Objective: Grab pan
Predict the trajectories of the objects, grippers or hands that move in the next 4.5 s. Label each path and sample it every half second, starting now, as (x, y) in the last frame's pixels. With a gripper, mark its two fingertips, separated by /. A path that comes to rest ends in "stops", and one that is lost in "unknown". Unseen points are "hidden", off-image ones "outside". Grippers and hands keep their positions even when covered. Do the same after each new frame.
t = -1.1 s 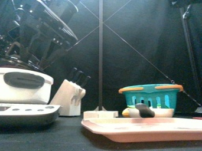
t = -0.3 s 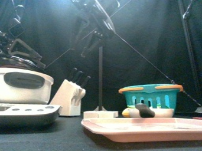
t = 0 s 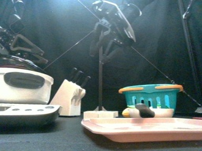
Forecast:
left gripper: (43, 53)/(47, 62) (47, 39)/(52, 49) (60, 35)/(64, 46) (79, 32)/(82, 45) (97, 42)/(97, 54) (104, 52)/(102, 63) (104, 54)/(102, 65) stops
right gripper: (92, 55)/(103, 63) (124, 66)/(132, 73) (140, 75)/(146, 81) (158, 85)/(165, 91) (167, 97)/(175, 101) (165, 106)/(174, 108) (163, 108)/(171, 109) (161, 111)/(168, 112) (162, 111)/(168, 112) (161, 110)/(165, 111)

